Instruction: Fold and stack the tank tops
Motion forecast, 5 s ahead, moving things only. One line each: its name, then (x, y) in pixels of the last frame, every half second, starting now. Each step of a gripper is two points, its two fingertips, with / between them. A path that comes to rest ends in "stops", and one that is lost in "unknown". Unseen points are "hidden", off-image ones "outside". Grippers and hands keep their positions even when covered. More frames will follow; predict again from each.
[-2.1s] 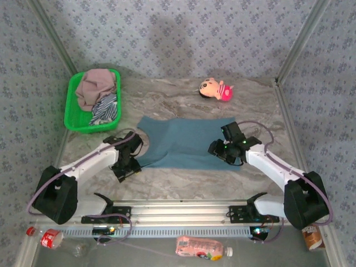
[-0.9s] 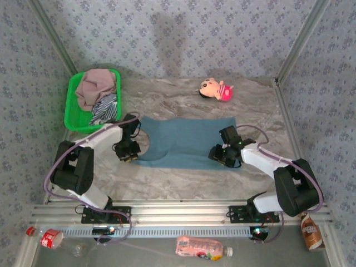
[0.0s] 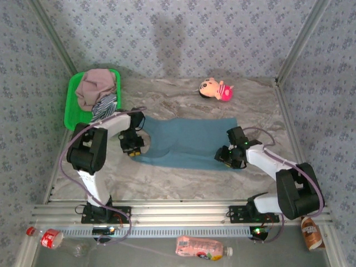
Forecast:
blue tank top: (190, 144) (188, 144) (190, 145) (190, 146) (191, 150) stops
robot's left gripper: (134, 156)/(136, 155) (127, 154)/(137, 152) (136, 147)/(147, 144) (152, 155)/(162, 152) (151, 163)/(161, 160) (163, 128)/(173, 126) (172, 124)/(181, 123) (178, 127)/(182, 126) (181, 124)/(181, 124) (178, 125)/(178, 125) (176, 122)/(183, 121)
robot's right gripper: (217, 159)/(226, 163) (220, 150)/(228, 155) (223, 150)/(231, 154) (217, 156)/(226, 161) (223, 163)/(232, 170) (232, 130)/(243, 134) (231, 123)/(240, 124) (231, 126)/(237, 127) (233, 126)/(234, 126) (234, 122)/(234, 122) (234, 123)/(235, 123)

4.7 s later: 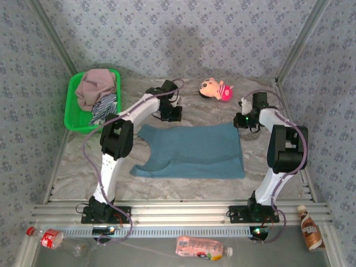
robot's left gripper: (179, 121)/(179, 121) (178, 125)/(185, 125) (175, 126)/(182, 126) (175, 128)/(180, 129) (177, 126)/(177, 126) (175, 122)/(175, 122) (173, 131)/(176, 131) (173, 133)/(178, 133) (175, 129)/(182, 128) (174, 128)/(181, 128) (170, 127)/(178, 128)
robot's right gripper: (234, 123)/(235, 123) (234, 123)/(234, 123) (234, 123)/(234, 123) (234, 123)/(234, 123) (232, 125)/(233, 125) (234, 127)/(234, 127) (235, 131)/(235, 131) (235, 133)/(236, 133) (236, 134)/(236, 134) (235, 132)/(235, 132) (235, 131)/(235, 131)

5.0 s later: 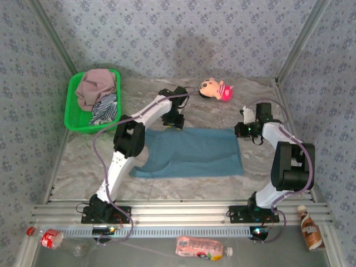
robot's left gripper: (170, 127)/(178, 128) (169, 126)/(176, 127) (173, 128)/(174, 128) (173, 124)/(173, 124) (171, 127)/(173, 127) (172, 139)/(174, 139) (169, 145)/(175, 147) (155, 127)/(164, 128) (143, 127)/(152, 128) (145, 127)/(147, 128) (145, 123)/(148, 123)
robot's right gripper: (235, 131)/(235, 131) (234, 131)/(235, 131) (234, 131)/(234, 131) (233, 128)/(233, 128) (234, 135)/(234, 135) (235, 142)/(236, 142) (233, 148)/(238, 147) (225, 137)/(232, 134) (221, 144)/(226, 140) (223, 147)/(227, 144) (224, 150)/(228, 148)

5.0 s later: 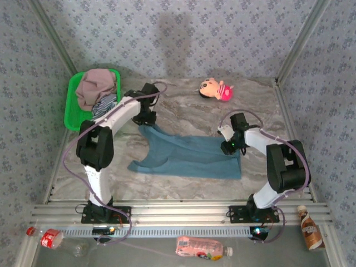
blue tank top: (189, 155) (189, 157) (187, 158) (184, 159) (182, 160) (182, 160) (181, 160) (181, 160) (181, 160) (180, 161) (178, 161)
robot's left gripper: (145, 123)/(148, 124) (140, 136)/(144, 136) (133, 139)/(138, 140) (127, 143)/(133, 144) (121, 146)/(132, 146) (133, 135)/(145, 134) (165, 136)/(175, 136) (168, 141)/(174, 141) (169, 144)/(170, 144) (165, 154)/(169, 154) (153, 151)/(162, 150)
robot's right gripper: (224, 150)/(228, 148) (227, 154)/(232, 152) (230, 158)/(234, 154) (232, 161)/(236, 157) (225, 151)/(230, 146) (221, 146)/(226, 141) (222, 145)/(228, 140) (223, 145)/(229, 140) (224, 150)/(230, 145) (226, 156)/(232, 151) (220, 149)/(226, 143)

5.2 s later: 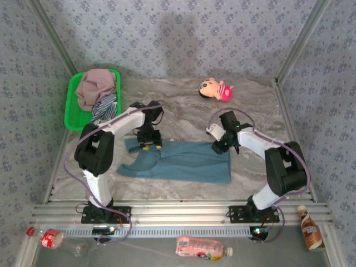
blue tank top: (177, 161) (177, 161) (175, 156) (179, 153) (183, 151) (184, 153) (178, 146) (176, 142) stops
robot's left gripper: (148, 149)/(157, 148) (143, 148)/(149, 147) (145, 137)/(150, 137) (157, 125)/(163, 126) (156, 120)/(165, 120) (150, 145)/(158, 144) (157, 123)/(165, 124) (150, 132)/(160, 132) (154, 174)/(165, 171) (158, 181)/(163, 179) (156, 180)/(157, 180)
robot's right gripper: (216, 149)/(221, 143) (221, 157)/(224, 153) (223, 161)/(224, 159) (221, 169)/(224, 164) (209, 156)/(212, 150) (209, 164)/(211, 161) (196, 177)/(197, 174) (193, 186)/(193, 175) (192, 184)/(191, 175) (189, 179)/(188, 177) (190, 190)/(190, 189)

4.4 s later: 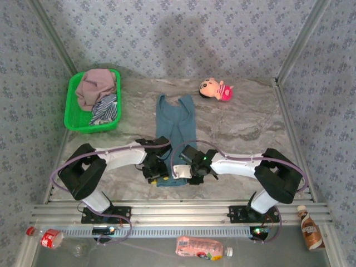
blue tank top: (175, 142) (176, 141) (177, 139) (179, 138) (179, 136) (179, 134) (179, 132) (179, 132) (179, 131) (179, 131) (180, 136)
robot's left gripper: (157, 182)/(165, 179) (157, 180)/(158, 180) (158, 162)/(159, 162) (161, 137)/(163, 137) (162, 128)/(164, 127) (152, 129)/(160, 127) (161, 132)/(168, 131) (151, 131)/(160, 130) (153, 154)/(163, 151) (154, 154)/(162, 151) (154, 154)/(154, 154)
robot's right gripper: (189, 179)/(189, 177) (189, 188)/(189, 187) (189, 176)/(189, 176) (188, 151)/(189, 151) (190, 143)/(190, 142) (191, 134)/(193, 130) (197, 129)/(201, 123) (188, 159)/(191, 148) (187, 163)/(187, 153) (187, 159)/(187, 155) (183, 162)/(183, 161)

